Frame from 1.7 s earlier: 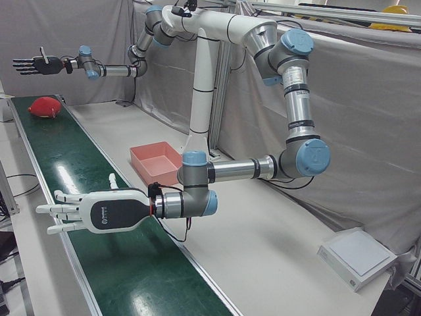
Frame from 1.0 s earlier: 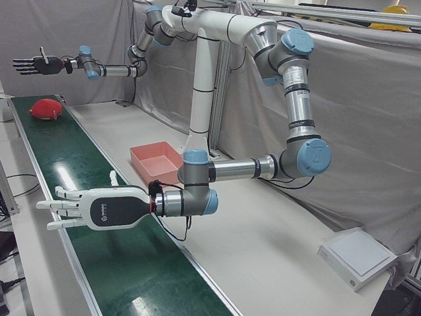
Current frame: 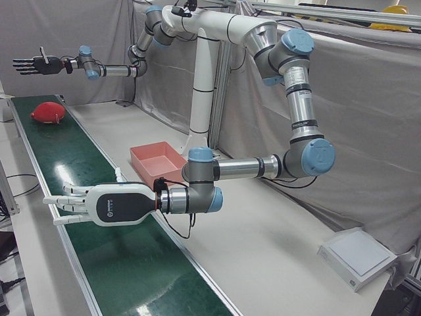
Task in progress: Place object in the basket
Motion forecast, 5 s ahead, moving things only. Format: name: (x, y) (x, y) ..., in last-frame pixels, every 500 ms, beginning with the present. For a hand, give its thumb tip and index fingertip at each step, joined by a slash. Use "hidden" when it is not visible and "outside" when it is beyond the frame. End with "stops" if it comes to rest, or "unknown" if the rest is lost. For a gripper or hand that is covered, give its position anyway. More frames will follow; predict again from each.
red plush toy: (49, 113) (50, 114) (51, 116) (52, 118) (53, 120) (54, 122) (55, 124) (57, 126) (58, 128) (59, 130) (61, 132)
right robot hand: (118, 169)/(65, 184) (118, 169)/(65, 184) (118, 169)/(66, 184) (121, 170)/(69, 186) (123, 170)/(71, 186) (124, 169)/(72, 184) (124, 167)/(72, 182) (125, 166)/(73, 181) (125, 166)/(75, 181) (126, 166)/(76, 180) (127, 163)/(78, 177)

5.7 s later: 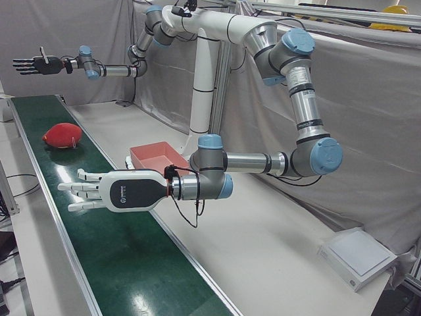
red plush toy: (63, 136) (64, 138) (66, 140) (67, 143) (69, 145) (71, 148) (72, 151) (74, 154) (76, 156) (78, 159) (80, 162)
right robot hand: (128, 157)/(80, 171) (129, 156)/(80, 169) (129, 154)/(81, 167) (134, 147)/(87, 159) (138, 142)/(92, 152) (135, 150)/(88, 162) (131, 158)/(85, 172) (129, 157)/(83, 170) stops

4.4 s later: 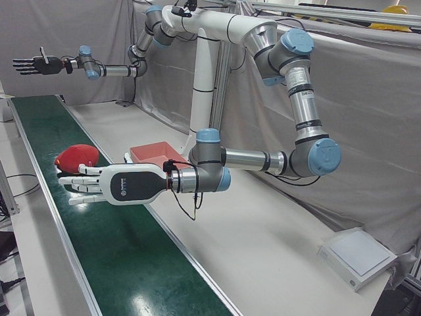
red plush toy: (78, 159) (80, 162) (82, 165) (84, 168) (86, 172) (89, 175) (91, 179) (93, 183) (95, 187) (98, 191) (103, 194)
right robot hand: (127, 154)/(81, 167) (127, 155)/(82, 168) (128, 155)/(82, 168) (128, 155)/(82, 168) (127, 155)/(82, 168) (127, 156)/(82, 169) (127, 157)/(82, 169) (124, 167)/(78, 175) (123, 172)/(77, 179) (124, 174)/(78, 182) (126, 178)/(81, 187)

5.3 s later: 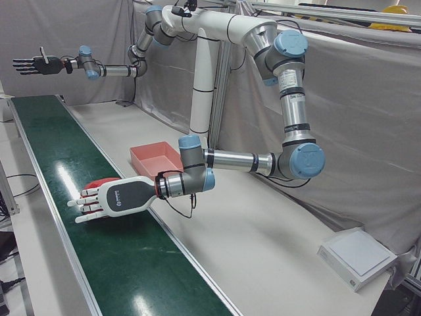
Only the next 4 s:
red plush toy: (106, 196) (115, 180) (124, 164) (148, 151) (159, 147) (165, 148) (164, 158) (163, 167) (163, 167)
right robot hand: (128, 180)/(83, 192) (131, 166)/(91, 173) (135, 152)/(100, 155) (154, 141)/(124, 144) (165, 139)/(138, 142) (172, 136)/(146, 140) (174, 133)/(145, 139) (176, 130)/(145, 137) (176, 125)/(144, 132)

